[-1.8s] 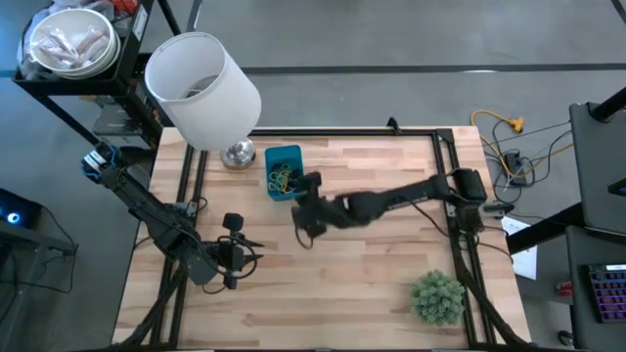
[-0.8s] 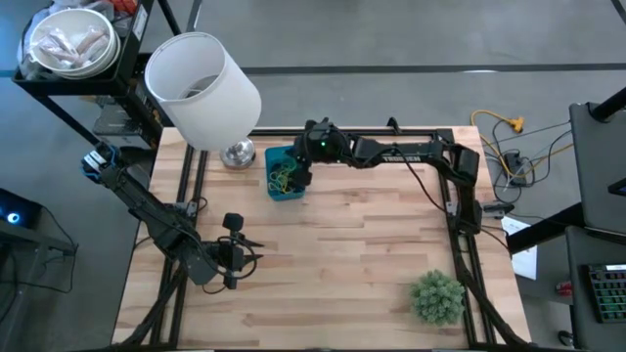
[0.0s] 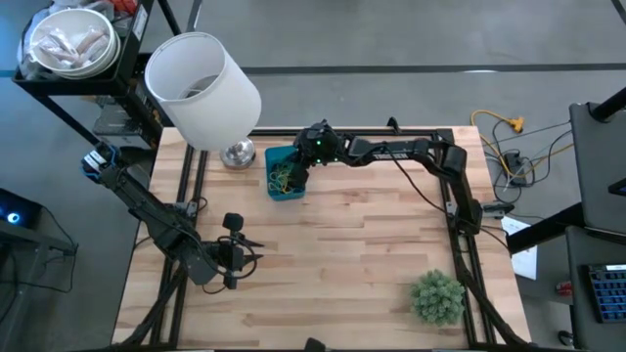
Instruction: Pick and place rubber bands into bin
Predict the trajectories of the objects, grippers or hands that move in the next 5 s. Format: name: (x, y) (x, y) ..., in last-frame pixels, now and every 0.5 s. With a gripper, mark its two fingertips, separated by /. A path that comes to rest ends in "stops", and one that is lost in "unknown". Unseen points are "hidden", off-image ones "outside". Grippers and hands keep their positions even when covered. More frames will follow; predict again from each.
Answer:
robot's left gripper: (263, 246)/(263, 254) (263, 246)/(263, 254) (265, 248)/(265, 256) (272, 241)/(272, 250) (274, 226)/(276, 235) (287, 193)/(288, 202) (268, 185)/(269, 193) (238, 190)/(239, 198) (242, 196)/(242, 204) stops
robot's right gripper: (286, 158)/(286, 158) (284, 167)/(285, 165) (282, 169)/(283, 161) (297, 179)/(296, 171) (325, 185)/(324, 175) (357, 185)/(356, 176) (380, 194)/(379, 184) (387, 197)/(386, 188) (393, 201)/(392, 193) (397, 205)/(396, 196) (406, 206)/(405, 198)

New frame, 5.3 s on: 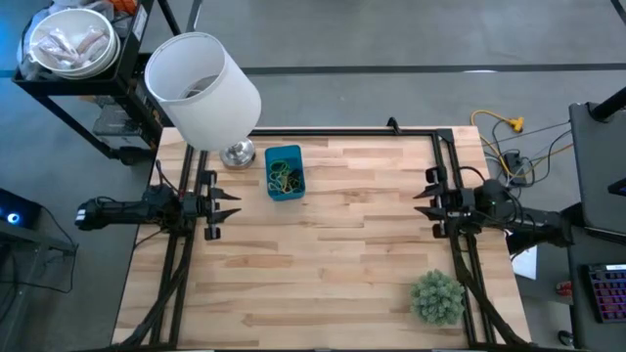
robot's right gripper: (414, 206)/(413, 198) (417, 224)/(415, 217) (400, 201)/(400, 195) (395, 206)/(395, 201) stops

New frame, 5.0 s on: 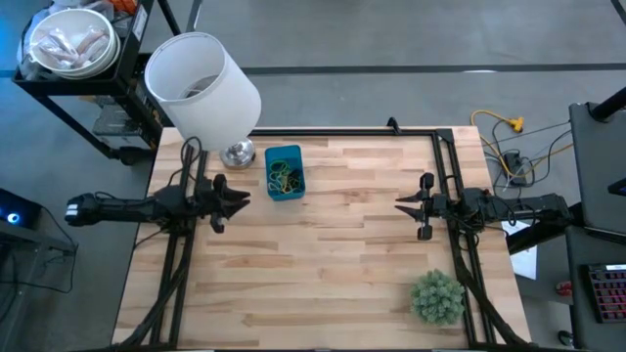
robot's left gripper: (252, 197)/(252, 202) (246, 193)/(245, 198) (235, 197)/(233, 203) (236, 196)/(233, 202) (236, 195)/(233, 201) (239, 198)/(239, 205) (242, 201)/(242, 209) (244, 202)/(244, 210) (242, 200)/(242, 208) (247, 206)/(247, 213) (247, 205)/(248, 213)

